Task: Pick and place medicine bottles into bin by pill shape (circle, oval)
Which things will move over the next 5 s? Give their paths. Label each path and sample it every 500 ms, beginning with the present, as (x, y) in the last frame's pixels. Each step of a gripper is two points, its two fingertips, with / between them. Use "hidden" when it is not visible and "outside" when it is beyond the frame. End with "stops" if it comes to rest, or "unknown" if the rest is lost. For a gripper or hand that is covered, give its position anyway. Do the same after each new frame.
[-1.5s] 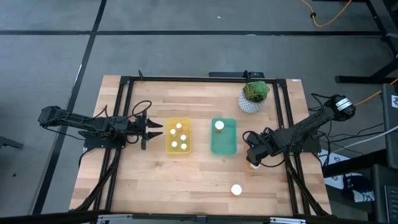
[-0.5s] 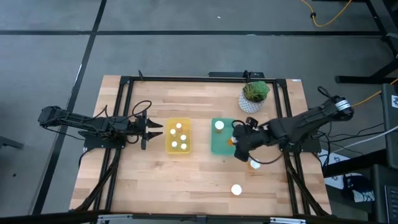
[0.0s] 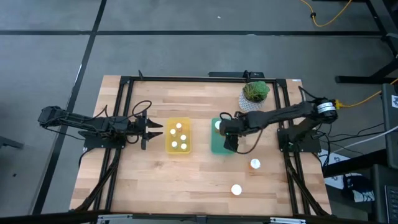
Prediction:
robot's right gripper: (228, 137)/(230, 129) (227, 135)/(231, 125) (225, 130)/(229, 120) (242, 147)/(247, 137) (262, 172)/(268, 161) (265, 175)/(271, 166) (256, 171)/(261, 161) (252, 167)/(257, 157) (251, 168)/(255, 157) stops

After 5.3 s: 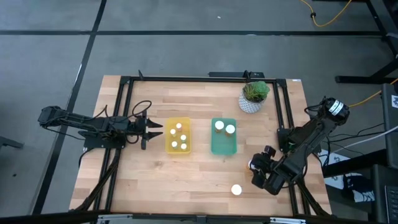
amber pill bottle with white cap: (252, 166) (241, 154) (223, 140) (219, 137) (217, 135) stops
amber pill bottle with white cap: (236, 190) (236, 190) (236, 190) (236, 190) (236, 190) (236, 190) (236, 190) (236, 190) (236, 190) (234, 190) (229, 184)
robot's right gripper: (250, 169)/(254, 160) (239, 157)/(243, 148) (222, 144)/(227, 136) (218, 140)/(223, 134) (214, 140)/(220, 132) (219, 141)/(225, 132) (236, 166)/(241, 155) (252, 187)/(256, 176) (245, 195)/(245, 183) (239, 196)/(238, 184) (233, 189)/(233, 178)

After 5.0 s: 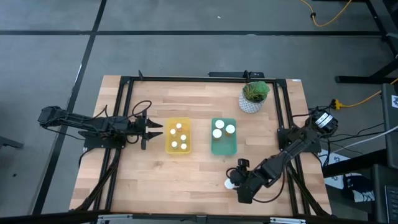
amber pill bottle with white cap: (229, 184) (228, 182) (226, 181) (225, 180) (224, 179) (225, 170) (226, 152) (220, 144) stops
robot's right gripper: (233, 189)/(233, 178) (230, 188)/(229, 177) (227, 187)/(226, 175) (223, 185)/(222, 173) (223, 183)/(222, 173) (219, 178)/(220, 168) (228, 151)/(232, 142) (220, 150)/(223, 141) stops

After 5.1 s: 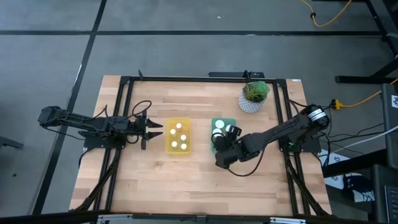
robot's right gripper: (218, 149)/(222, 139) (218, 147)/(225, 138) (216, 142)/(224, 136) (214, 134)/(223, 131) (214, 138)/(224, 139) (219, 144)/(228, 145) (218, 146)/(228, 145) (217, 144)/(227, 144) (212, 143)/(222, 145) (215, 144)/(225, 147) (218, 143)/(228, 145)

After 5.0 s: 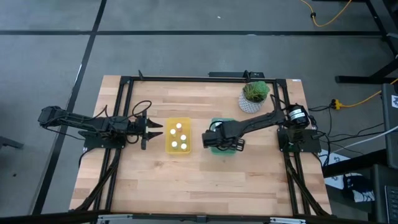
amber pill bottle with white cap: (221, 143) (221, 142) (222, 143) (221, 144) (220, 144) (220, 144) (220, 144) (220, 144) (217, 142) (213, 142) (209, 141)
robot's right gripper: (218, 143)/(228, 145) (220, 140)/(229, 143) (220, 141)/(230, 143) (219, 140)/(229, 142) (219, 143)/(228, 144) (219, 143)/(229, 144) (218, 144)/(227, 146) (219, 143)/(226, 145) (218, 141)/(225, 143) (210, 138)/(217, 139) (201, 143)/(209, 141)

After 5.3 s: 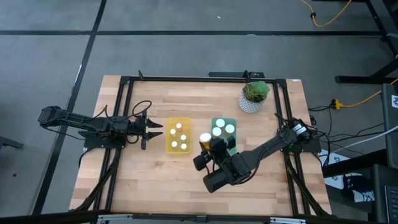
amber pill bottle with white cap: (206, 141) (207, 144) (204, 161) (204, 172) (206, 172) (207, 168) (205, 159) (203, 162) stops
robot's right gripper: (200, 142)/(208, 138) (200, 144)/(207, 138) (193, 162)/(200, 155) (196, 173)/(203, 165) (202, 171)/(208, 165) (203, 170)/(208, 165) (199, 158)/(206, 153) (198, 162)/(204, 157) stops

